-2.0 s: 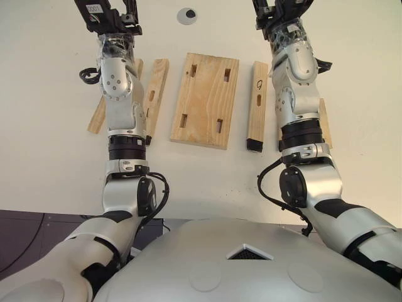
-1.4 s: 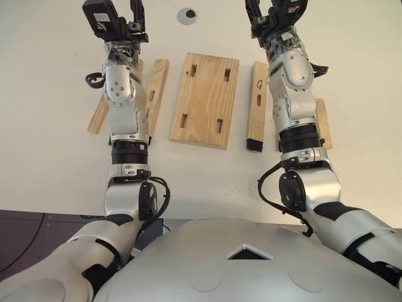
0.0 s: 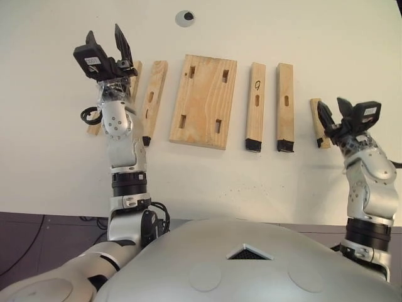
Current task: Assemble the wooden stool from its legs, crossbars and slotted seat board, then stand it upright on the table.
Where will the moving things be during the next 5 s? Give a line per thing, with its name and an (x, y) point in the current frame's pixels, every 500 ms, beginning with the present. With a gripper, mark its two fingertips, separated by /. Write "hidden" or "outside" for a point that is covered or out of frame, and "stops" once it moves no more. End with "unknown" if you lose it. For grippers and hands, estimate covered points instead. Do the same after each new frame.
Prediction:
wooden crossbar with black tape: (321, 123) (318, 123) (269, 11) (232, 20) (201, 25) (134, 46) (106, 71) (108, 80) (103, 81) (99, 81) (120, 64)
wooden leg with taped end: (128, 102) (128, 102) (128, 102) (128, 102) (128, 102) (128, 102) (127, 102) (126, 103) (123, 103) (119, 103) (139, 87)
plain wooden crossbar: (104, 109) (104, 109) (104, 109) (104, 109) hidden hidden (103, 109) (101, 109) (99, 109) (96, 109) (95, 109)
left gripper: (90, 31)/(116, 24) (93, 46)/(117, 38) (195, 4)/(217, 1) (204, 0)/(225, 0) (184, 1)/(199, 0) (123, 23)/(134, 22) (96, 53)/(105, 53) (101, 68)/(111, 68) (104, 85)/(119, 85) (107, 103)/(126, 103) (129, 95)/(148, 95)
right gripper: (319, 101)/(338, 97) (315, 135)/(329, 133) (264, 26)/(280, 14) (232, 42)/(247, 23) (228, 58)/(243, 37) (231, 78)/(249, 54) (234, 82)/(252, 59) (234, 83)/(252, 62) (236, 85)/(254, 64) (237, 87)/(256, 67) (239, 70)/(251, 57)

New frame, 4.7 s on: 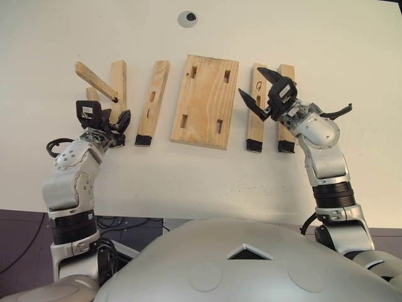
slotted wooden seat board: (205, 101) (205, 101) (205, 101) (205, 101) (205, 101) (205, 101) (205, 101) (192, 103) (203, 99) (206, 99) (209, 100)
wooden crossbar with black tape: (97, 82) (135, 52) (173, 22) (201, 1) (203, 8) (206, 38) (208, 59) (201, 96) (195, 101) (201, 102) (207, 103)
wooden leg with taped end: (118, 103) (152, 76) (187, 48) (216, 30) (234, 37) (250, 53) (253, 63) (254, 92) (242, 87) (249, 91) (256, 94)
left gripper: (108, 109)/(129, 110) (143, 85)/(160, 85) (178, 61)/(191, 60) (207, 47)/(217, 46) (204, 62)/(215, 61) (150, 74)/(161, 70) (143, 78)/(153, 75) (125, 73)/(134, 69) (129, 75)/(138, 72) stops
right gripper: (238, 88)/(257, 68) (239, 58)/(247, 50) (241, 27)/(238, 32) (239, 4)/(229, 17) (231, 9)/(227, 18) (236, 53)/(240, 43) (230, 77)/(237, 62) (231, 114)/(231, 93) (225, 113)/(225, 91) (235, 114)/(240, 96) (245, 114)/(255, 102)

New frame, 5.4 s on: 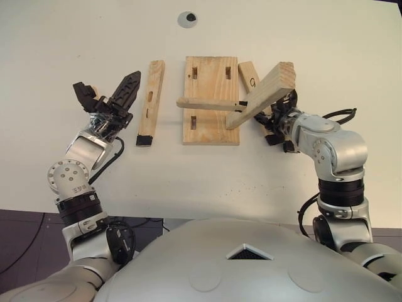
wooden crossbar with black tape: (211, 104) (211, 105) (211, 105) (210, 106) (210, 106) (210, 106) (210, 106) (211, 106) (213, 106) (215, 106) (216, 114)
wooden leg marked 9: (260, 103) (253, 64) (246, 25) (249, 8) (168, 40) (153, 72) (143, 87) (146, 92) (157, 92) (169, 92) (169, 108)
left gripper: (131, 75)/(140, 71) (152, 44)/(164, 41) (174, 12)/(188, 12) (185, 0)/(198, 0) (161, 6)/(170, 20) (165, 65)/(173, 85) (157, 80)/(163, 102) (161, 87)/(165, 110) (173, 89)/(175, 112) (185, 90)/(185, 115) (180, 116)/(184, 138)
right gripper: (254, 115)/(266, 106) (244, 67)/(255, 62) (235, 19)/(243, 18) (242, 0)/(246, 0) (286, 0)/(295, 0) (292, 0)/(305, 0) (285, 0)/(300, 0) (280, 1)/(296, 0) (275, 4)/(293, 0) (271, 6)/(289, 0) (269, 8)/(286, 0)

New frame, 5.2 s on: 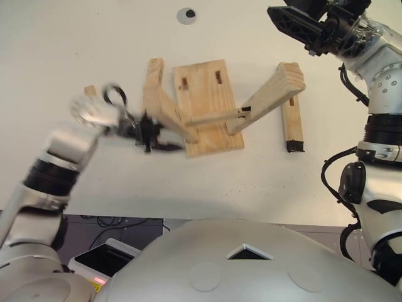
slotted wooden seat board: (208, 108) (208, 111) (208, 111) (208, 112) (210, 112) (218, 108) (227, 103) (219, 118) (213, 126) (215, 113) (216, 100)
wooden crossbar with black tape: (216, 117) (219, 120) (219, 120) (220, 120) (226, 116) (251, 98) (277, 79) (255, 71) (236, 62) (229, 45) (223, 28)
wooden leg with taped end: (267, 101) (270, 102) (270, 102) (270, 101) (273, 95) (283, 68) (293, 42) (242, 41) (201, 40) (196, 35) (191, 29)
wooden leg marked 9: (169, 115) (173, 120) (173, 120) (174, 120) (185, 119) (232, 112) (280, 105) (278, 82) (275, 60) (264, 46) (253, 32)
left gripper: (178, 126)/(184, 148) (146, 88)/(160, 115) (105, 87)/(131, 96) (135, 87)/(161, 97) (173, 81)/(196, 98) (179, 63)/(198, 85) (185, 45)/(200, 71) (193, 98)/(200, 125) (197, 135)/(199, 162) (189, 108)/(195, 135) (180, 80)/(191, 107)
right gripper: (268, 8)/(285, 0) (298, 15)/(316, 4) (288, 45)/(311, 33) (266, 102)/(279, 82) (248, 153)/(250, 127) (251, 162)/(253, 137) (254, 171)/(256, 147) (250, 145)/(259, 125) (246, 123)/(261, 104) (246, 112)/(262, 93) (246, 102)/(264, 83)

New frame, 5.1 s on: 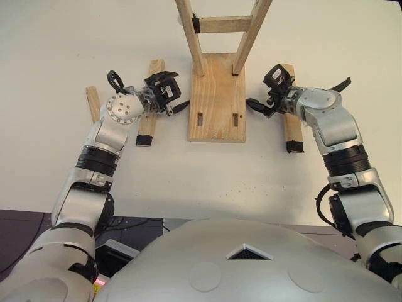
plain wooden crossbar: (95, 109) (96, 109) (97, 109) (111, 96) (181, 34) (246, 22) (307, 43) (316, 74) (310, 83) (306, 85) (303, 85)
left gripper: (178, 74)/(190, 101) (147, 91)/(159, 108) (116, 108)/(129, 114) (105, 107)/(118, 107) (171, 34)/(186, 48) (178, 10)/(198, 27) (145, 19)/(171, 30) (134, 22)/(162, 31) (129, 22)/(157, 30) (124, 24)/(152, 30) (120, 30)/(148, 35)
right gripper: (246, 100)/(264, 81) (250, 95)/(269, 76) (254, 90)/(275, 71) (257, 75)/(278, 58) (253, 22)/(268, 17) (277, 8)/(289, 8) (319, 21)/(330, 22) (323, 54)/(335, 56) (313, 66)/(325, 66) (296, 96)/(309, 93) (284, 126)/(302, 119)

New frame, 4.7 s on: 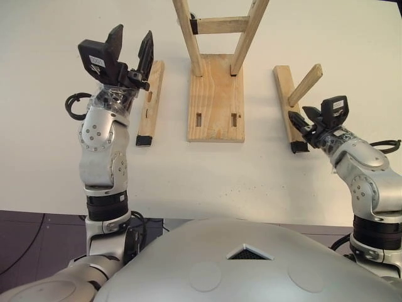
wooden leg with taped end: (291, 108) (299, 88) (332, 6) (277, 4) (256, 11) (218, 39) (180, 67) (171, 80) (175, 83) (184, 85) (184, 86)
plain wooden crossbar: (305, 85) (303, 86) hidden hidden hidden hidden (222, 76) (222, 86) (224, 90) (232, 94) (232, 94)
left gripper: (122, 25)/(151, 30) (131, 30)/(158, 34) (187, 18)/(211, 19) (237, 0)/(256, 0) (227, 6)/(241, 8) (208, 35)/(219, 46) (189, 64)/(198, 84) (187, 79)/(193, 101) (191, 84)/(193, 106) (192, 96)/(194, 118) (182, 111)/(185, 132)
right gripper: (289, 111)/(303, 106) (293, 109)/(312, 105) (326, 24)/(344, 26) (288, 32)/(304, 15) (280, 49)/(294, 29) (277, 66)/(290, 45) (274, 82)/(285, 62) (272, 86)/(284, 66) (269, 88)/(281, 68) (268, 90)/(282, 72) (270, 92)/(285, 74)

